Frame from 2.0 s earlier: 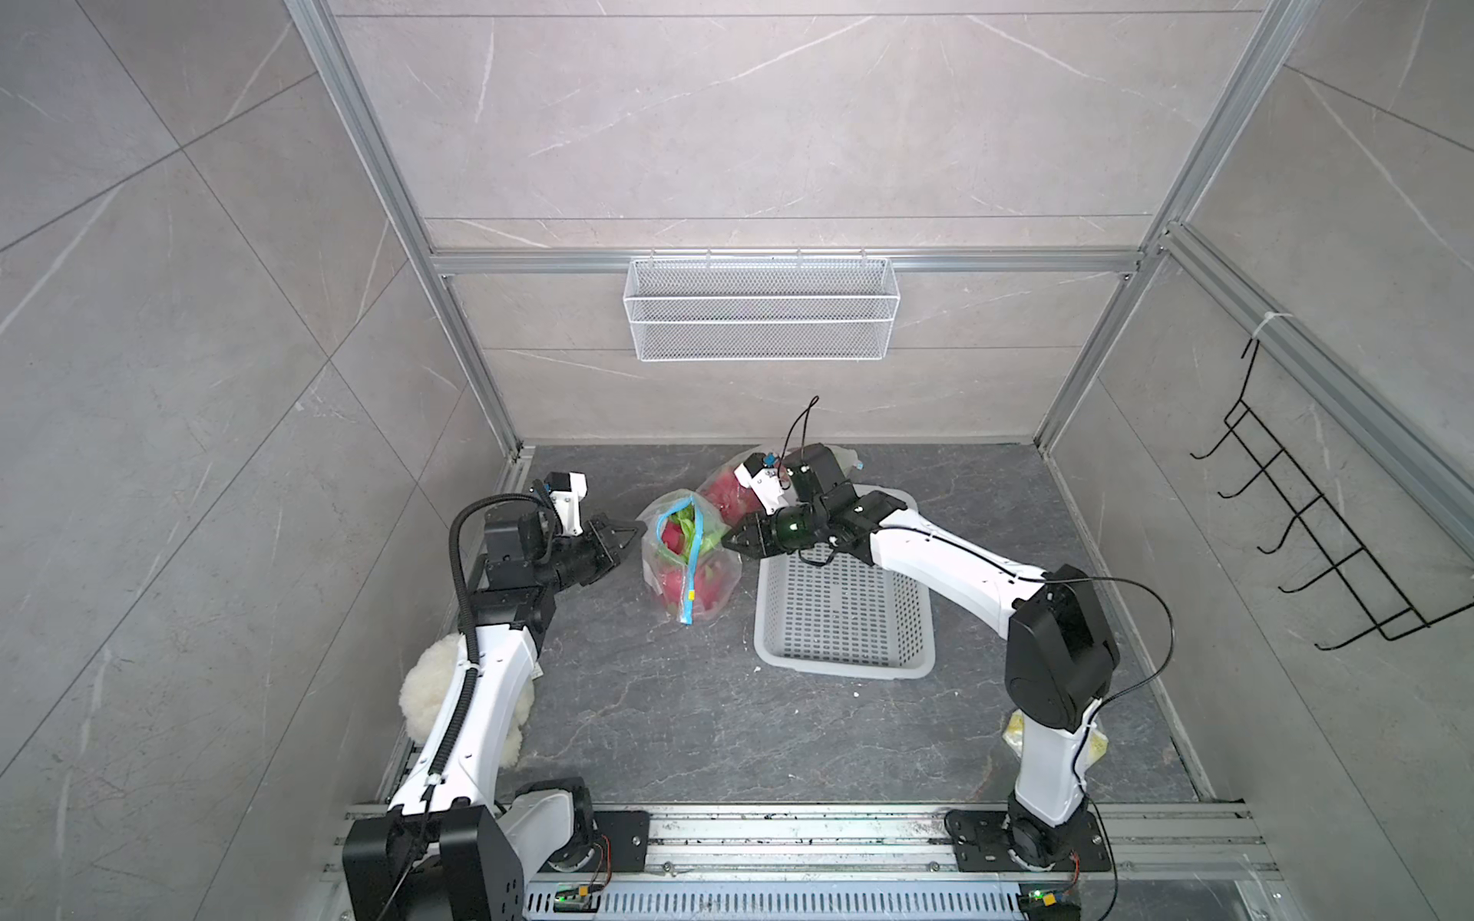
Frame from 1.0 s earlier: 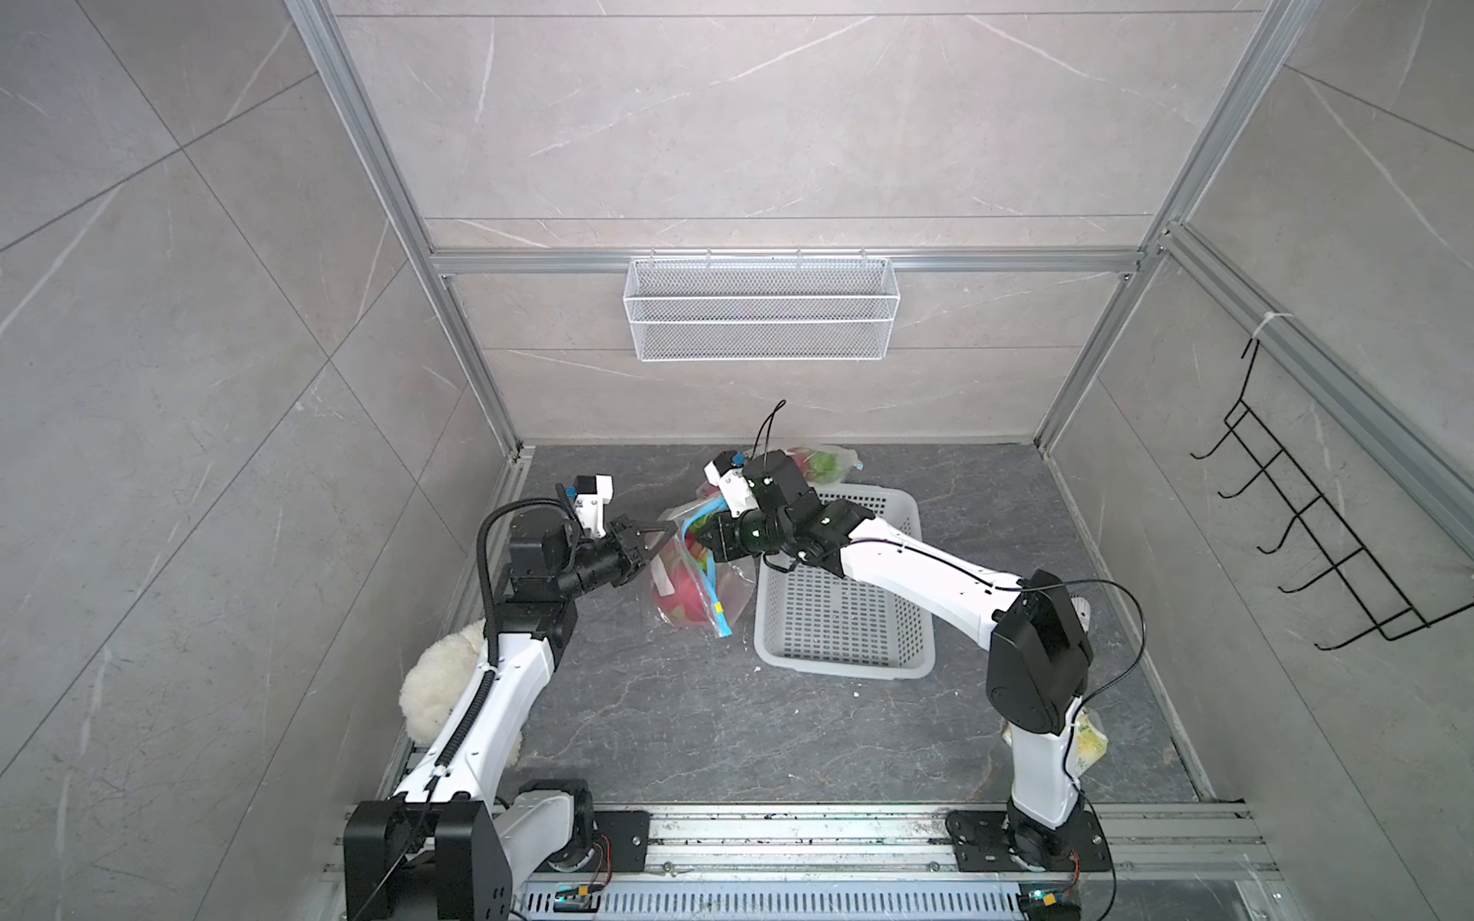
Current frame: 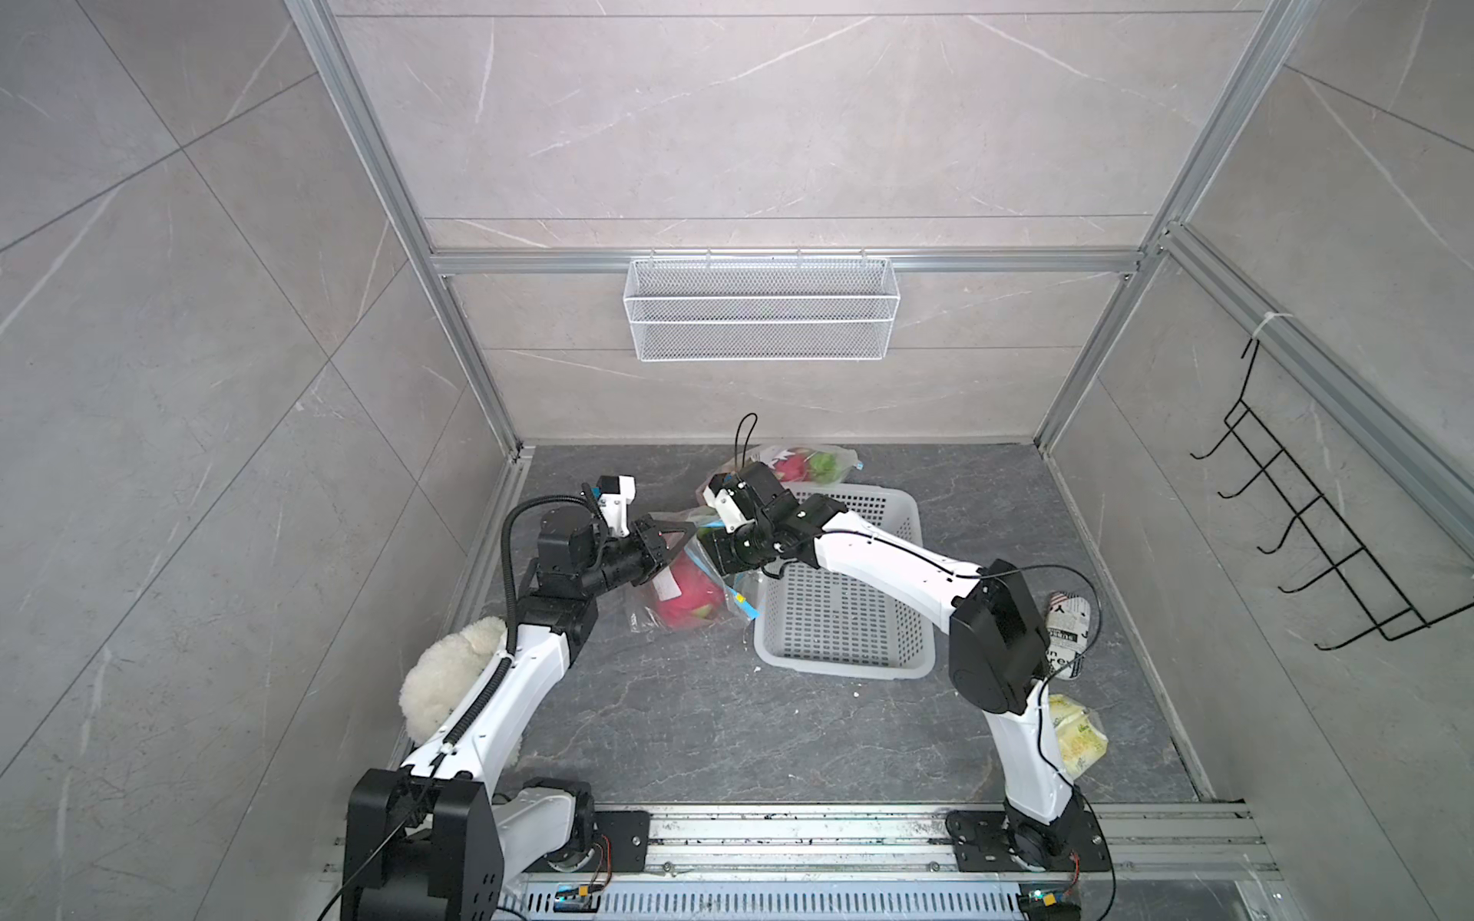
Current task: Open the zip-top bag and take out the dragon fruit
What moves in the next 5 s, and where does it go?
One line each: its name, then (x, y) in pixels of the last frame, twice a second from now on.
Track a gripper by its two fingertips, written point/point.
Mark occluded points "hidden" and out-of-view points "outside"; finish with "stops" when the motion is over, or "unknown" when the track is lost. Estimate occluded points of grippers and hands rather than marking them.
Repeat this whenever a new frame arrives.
pink dragon fruit: (682, 562) (670, 562) (666, 553) (657, 556) (654, 557) (657, 558) (658, 553) (659, 549) stops
white perforated plastic basket: (845, 583) (845, 583) (845, 583) (845, 583) (845, 583) (845, 583) (847, 583) (855, 583) (875, 585) stops
robot's left gripper: (696, 530)/(697, 530) (692, 531)/(695, 528) (629, 552)/(666, 527) (608, 619)/(636, 588) (629, 604)/(634, 597) (648, 600)/(648, 599) (645, 593)/(645, 593) (628, 564)/(628, 563) stops
robot's right gripper: (697, 563)/(721, 557) (697, 566)/(698, 566) (716, 561)/(717, 561) (714, 560)/(715, 560) (705, 564)/(724, 563) (688, 587)/(714, 583) (697, 587)/(718, 579) (715, 576)/(730, 563) (716, 622)/(731, 605) (703, 600)/(719, 578) (702, 610)/(716, 587)

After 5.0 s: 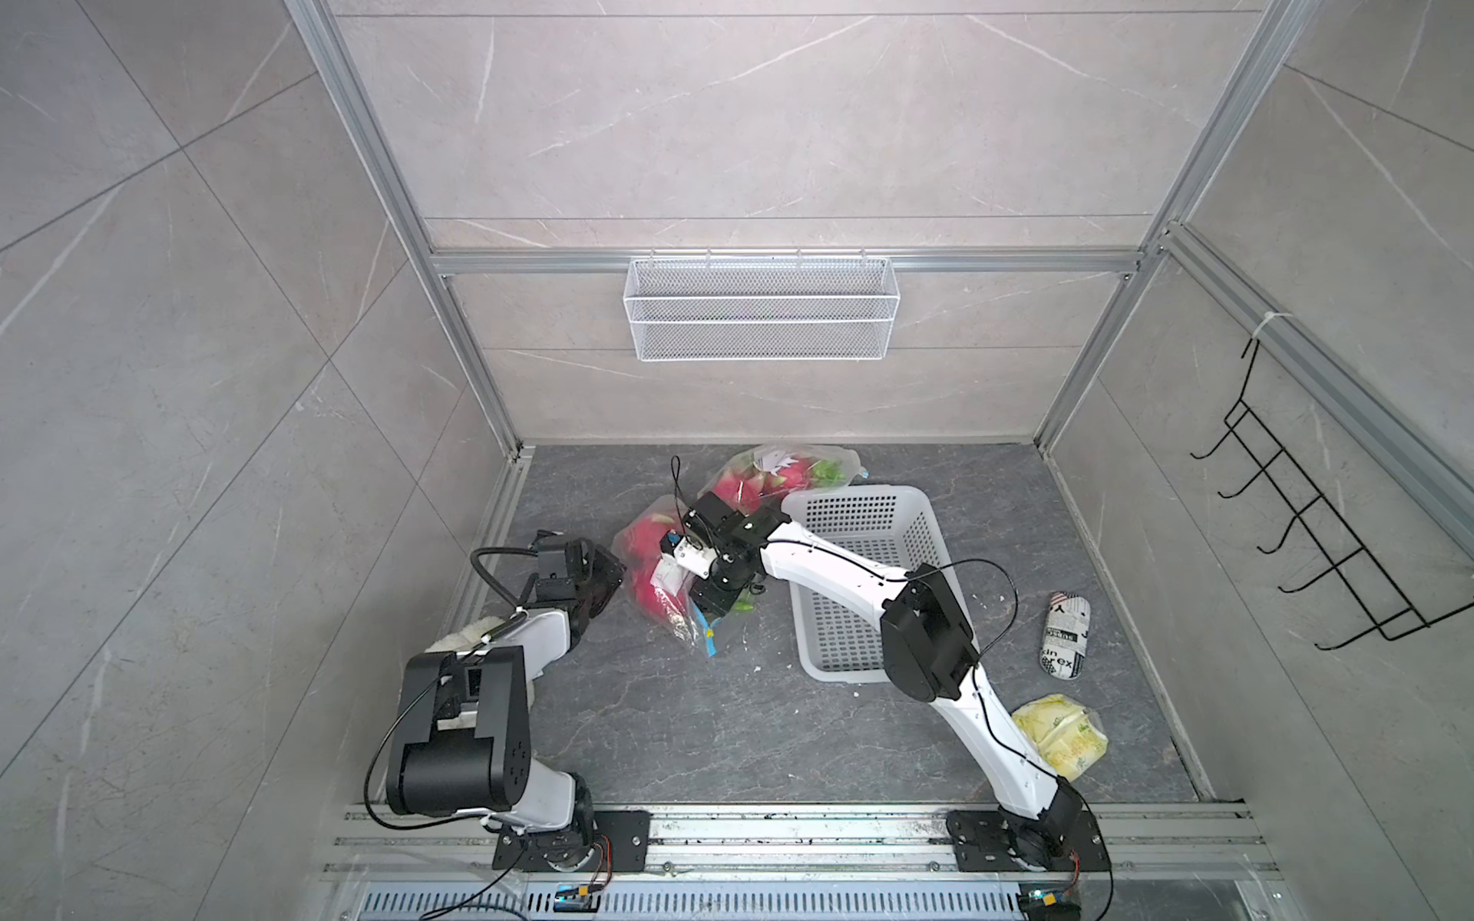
clear zip-top bag with blue seal: (668, 571) (661, 571) (656, 569) (662, 566) (667, 563) (672, 560) (684, 558) (675, 552) (664, 527) stops
pink dragon fruit: (675, 589) (668, 589) (663, 585) (679, 579) (694, 574) (709, 569) (726, 557) (713, 554) (698, 532) stops
robot's left gripper: (621, 561)/(621, 561) (613, 550)/(613, 550) (613, 548)/(613, 548) (611, 539)/(611, 539) (589, 543)/(589, 543) (595, 544)/(595, 544) (592, 544)/(592, 543) (588, 543)/(598, 519) (611, 556)/(625, 518) (639, 554)/(646, 517) (651, 531)/(651, 530)
robot's right gripper: (701, 609)/(716, 587) (694, 614)/(709, 587) (695, 598)/(698, 592) (691, 604)/(696, 602) (710, 603)/(715, 601) (736, 602)/(741, 600) (750, 589)/(755, 587) (725, 600)/(730, 600) (700, 572)/(705, 574) stops

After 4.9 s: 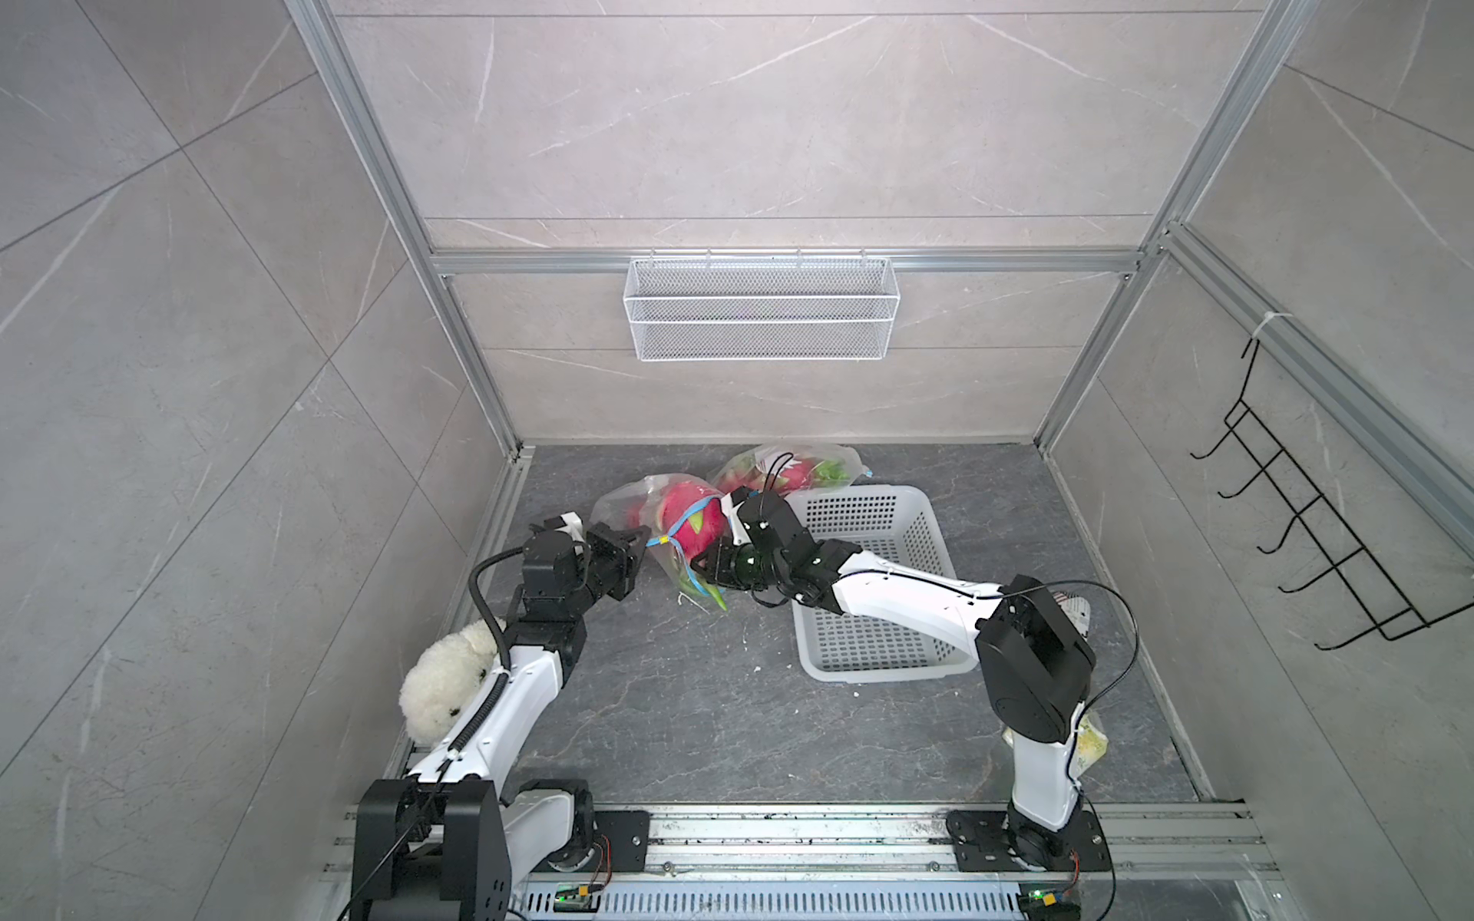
clear zip-top bag with blue seal: (659, 523) (666, 530) (674, 533) (677, 533) (677, 532) (688, 542) (704, 558) (712, 564) (717, 573) (724, 572) (728, 565)
pink dragon fruit: (693, 527) (712, 539) (715, 544) (713, 544) (712, 550) (721, 564) (736, 579) (753, 583) (774, 585) (776, 588) (787, 601)
pink dragon fruit: (649, 513) (649, 520) (653, 525) (654, 527) (655, 530) (668, 543) (684, 560) (687, 562) (691, 569) (703, 569) (706, 569)
robot's left gripper: (651, 530)/(651, 529) (653, 546)/(653, 546) (653, 548)/(653, 548) (650, 552)/(650, 551) (649, 555)/(649, 555) (644, 547)/(645, 547) (662, 543)/(662, 543) (631, 540)/(650, 502) (673, 565)/(690, 526) (705, 559)/(706, 558) (701, 537)/(701, 537)
robot's right gripper: (693, 563)/(698, 565) (716, 569)/(722, 569) (719, 575)/(724, 576) (704, 569)/(706, 573) (705, 575)/(705, 580) (721, 603)/(723, 608) (747, 619)/(751, 621) (781, 628)/(786, 627) (790, 616)/(795, 616) (792, 619)/(798, 618) (807, 649)/(812, 648)

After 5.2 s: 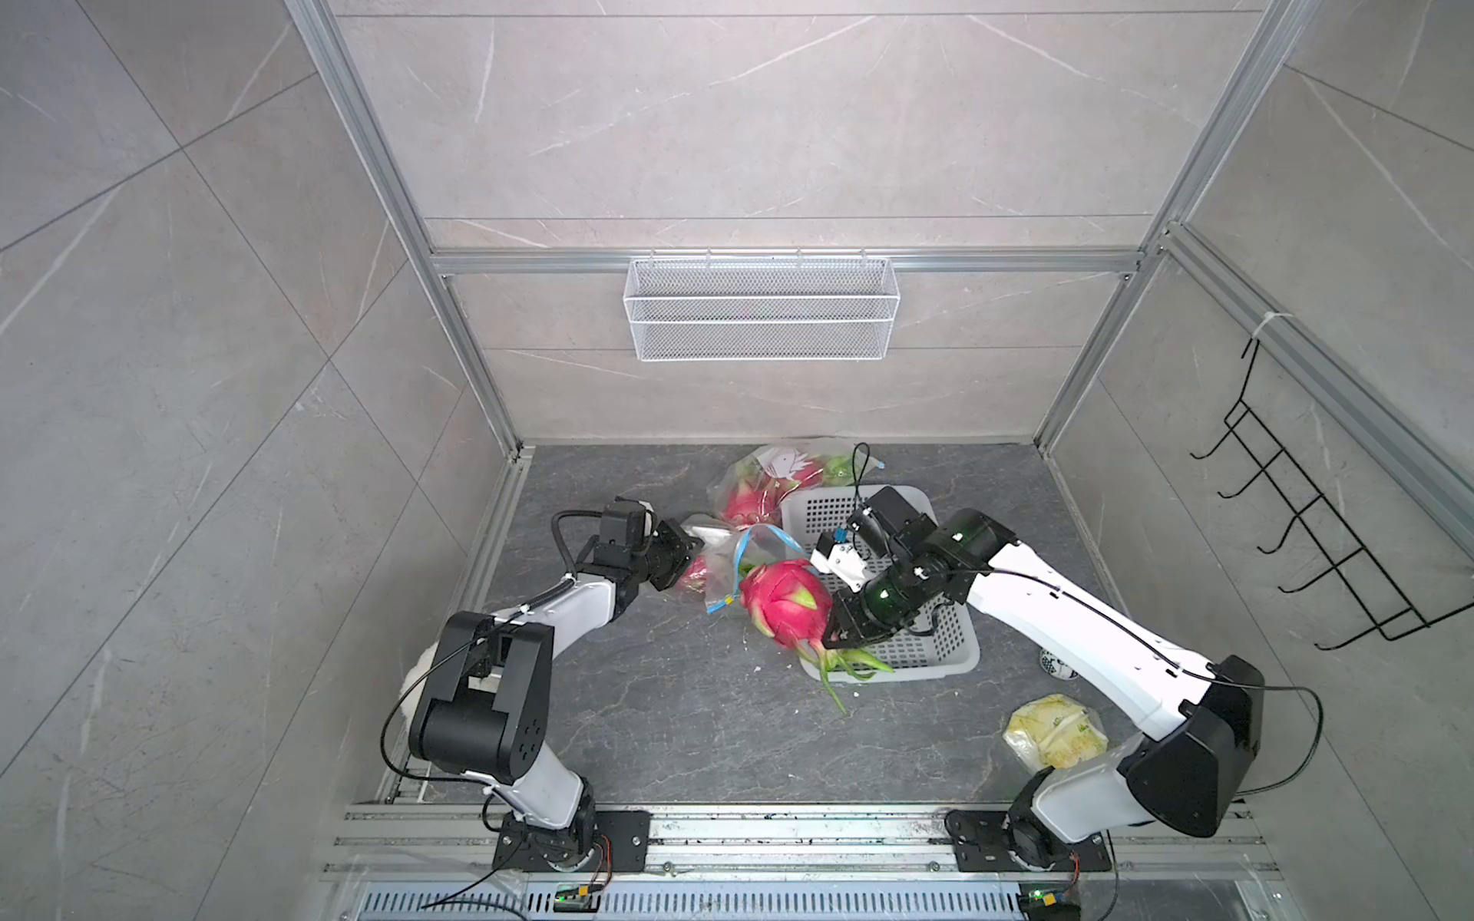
clear zip-top bag with blue seal: (730, 562) (727, 563) (723, 565) (721, 567) (721, 571) (719, 578) (714, 581) (707, 582) (697, 577) (692, 582) (679, 578)
pink dragon fruit: (792, 608) (806, 583) (819, 559) stops
pink dragon fruit: (707, 569) (698, 568) (689, 567) (682, 566) (681, 567) (680, 570) (678, 569) (676, 567) (671, 562) (665, 567) (656, 576)
robot's left gripper: (703, 540)/(703, 540) (675, 531)/(675, 531) (667, 537)/(667, 537) (666, 540)/(666, 539) (665, 540)/(665, 540) (664, 543)/(664, 543) (666, 550)/(666, 550) (666, 554)/(666, 554) (664, 557)/(664, 557) (663, 556)/(663, 556) (650, 571)/(650, 571)
robot's right gripper: (827, 644)/(832, 642) (883, 589)/(889, 588) (875, 570)/(881, 567) (858, 554)/(862, 550) (855, 559)/(870, 546) (856, 538)/(883, 524) (770, 611)/(781, 605) (713, 595)/(720, 591) (691, 575)/(701, 568) (679, 609)/(689, 603) (690, 570)/(704, 561)

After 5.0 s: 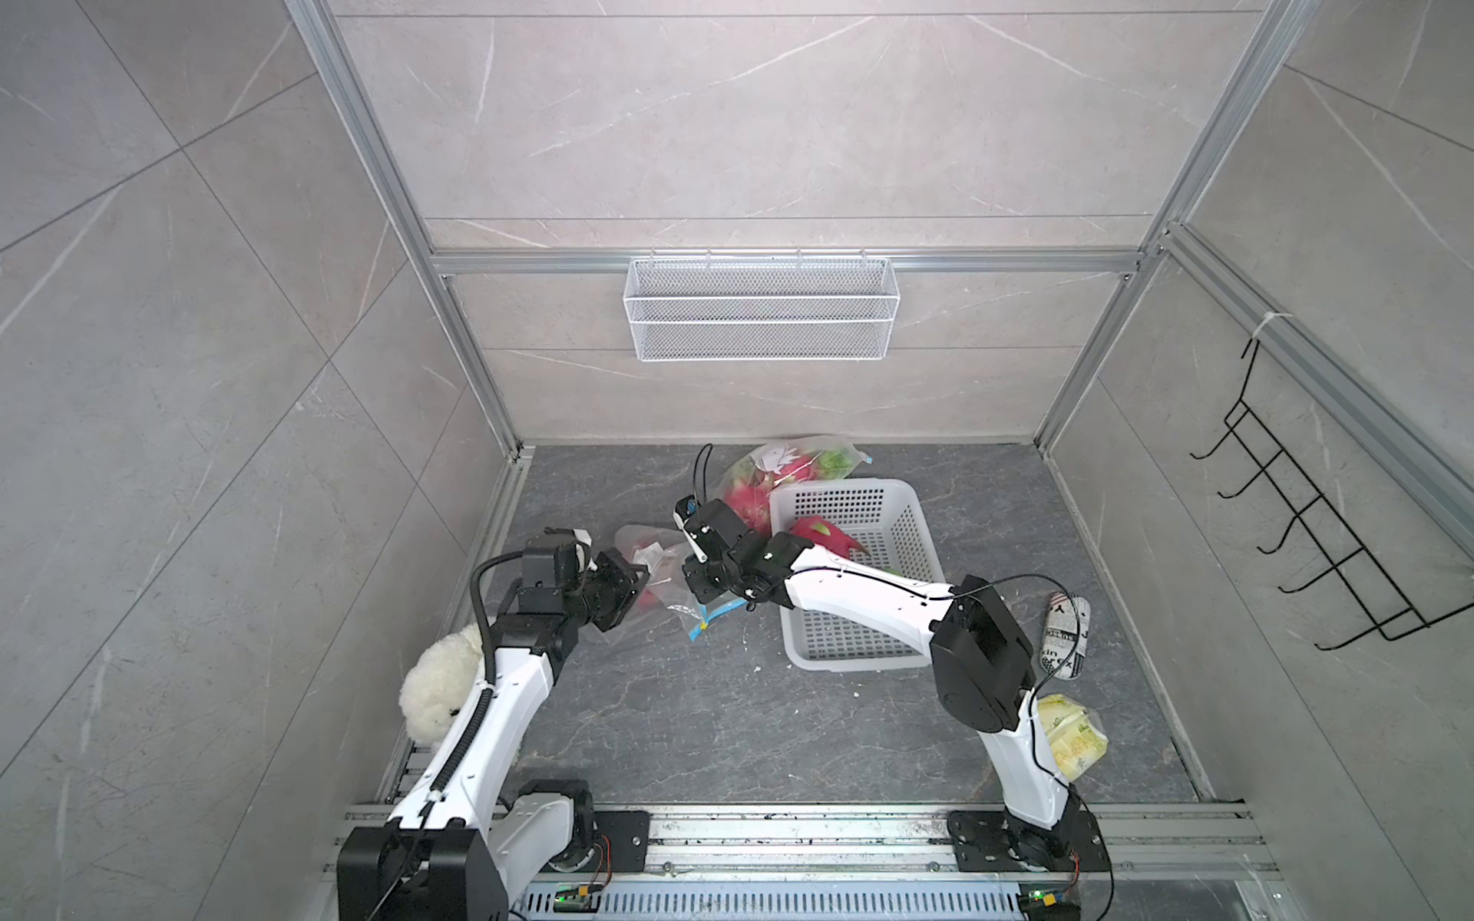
clear zip-top bag with blue seal: (679, 578) (672, 580) (663, 587) (662, 587) (658, 577) (651, 569) (649, 570) (658, 570) (670, 557) (682, 532) (696, 499)
pink dragon fruit: (656, 576) (645, 576) (636, 594) (634, 583) (633, 567) (628, 557) (625, 555) (630, 554) (645, 545) (665, 519) (691, 482)
robot's left gripper: (653, 570)/(653, 570) (658, 594)/(658, 594) (614, 600)/(637, 556) (611, 631)/(629, 583) (602, 592)/(619, 548) (602, 590)/(620, 546) (608, 587)/(624, 544) (609, 581)/(625, 538) (590, 556)/(613, 513) (590, 574)/(606, 528) (610, 547)/(603, 503)
robot's right gripper: (691, 570)/(704, 562) (696, 555)/(705, 549) (681, 584)/(696, 572) (672, 600)/(687, 590) (677, 559)/(689, 545) (680, 562)/(695, 540) (666, 571)/(680, 549) (676, 569)/(677, 567) (681, 549)/(682, 549) (696, 542)/(697, 542) (716, 515)/(717, 515)

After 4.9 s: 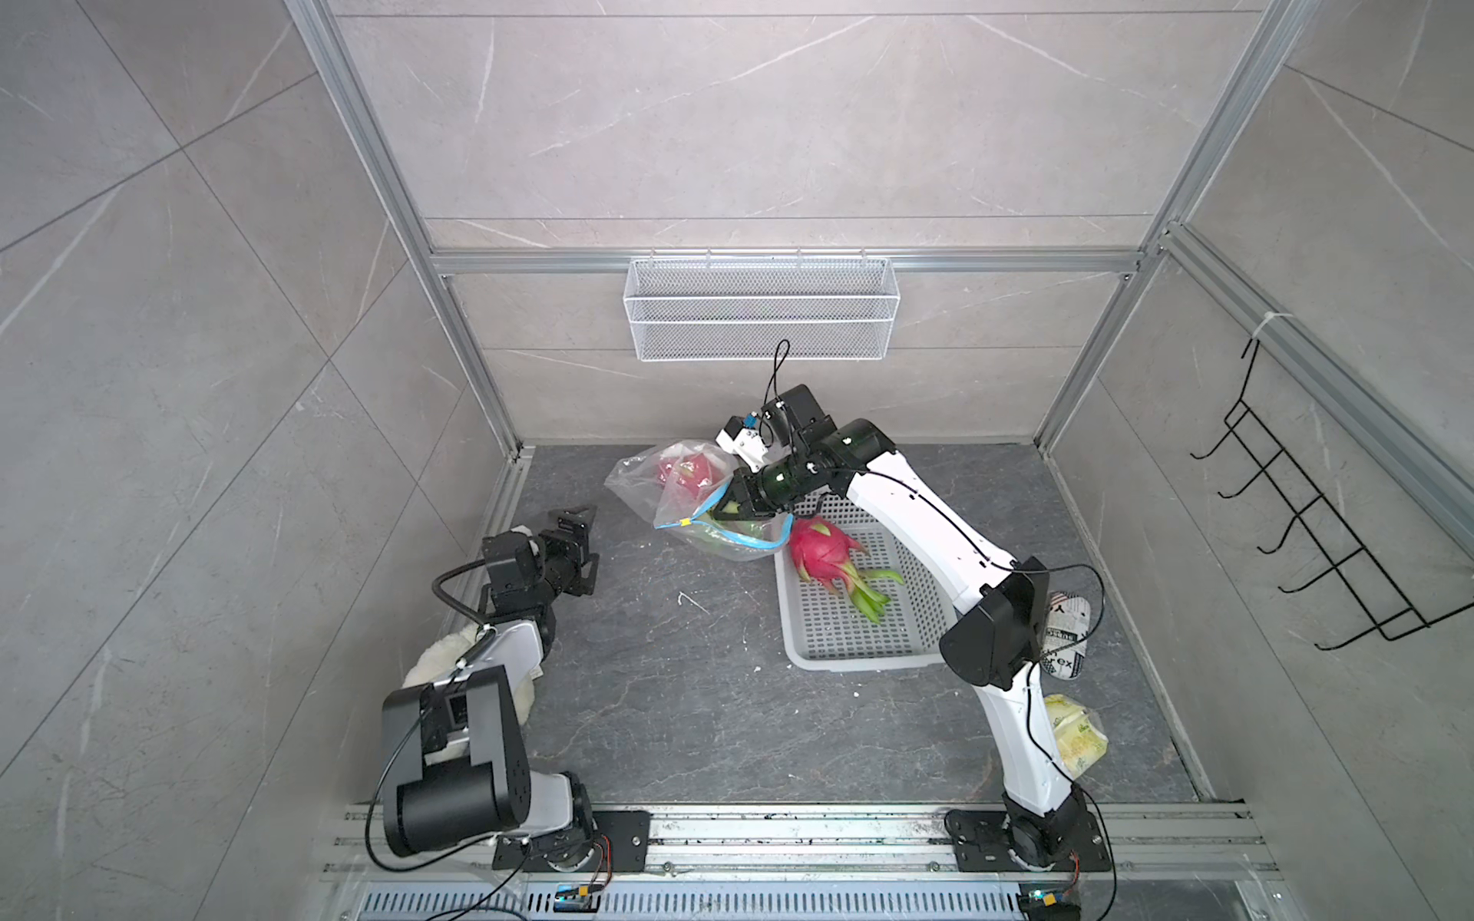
clear zip-top bag with blue seal: (696, 497) (698, 504) (703, 507) (696, 525) (688, 528) (668, 522) (640, 516) (654, 560) (647, 564) (651, 566) (661, 572)
pink dragon fruit: (691, 481) (691, 486) (691, 488) (696, 506) (709, 520) (723, 527) (735, 530) (815, 504) (852, 516) (871, 525) (875, 524)
robot's left gripper: (601, 550)/(599, 506) (618, 511)/(604, 470) (638, 507)/(628, 470) (636, 490)/(636, 489) (621, 486)/(621, 485) (613, 474)/(613, 473) (585, 497)/(585, 496) (575, 534)/(575, 534) (561, 530)/(561, 520) (560, 553)/(562, 509) (602, 516)/(625, 477)
robot's right gripper: (716, 516)/(717, 516) (717, 522)/(718, 522) (716, 527)/(717, 527) (722, 529)/(723, 529) (741, 545)/(742, 545) (755, 557)/(757, 557) (792, 562)/(793, 562) (846, 550)/(848, 550) (873, 557)/(875, 557) (891, 576)/(893, 576) (891, 576)/(915, 576)

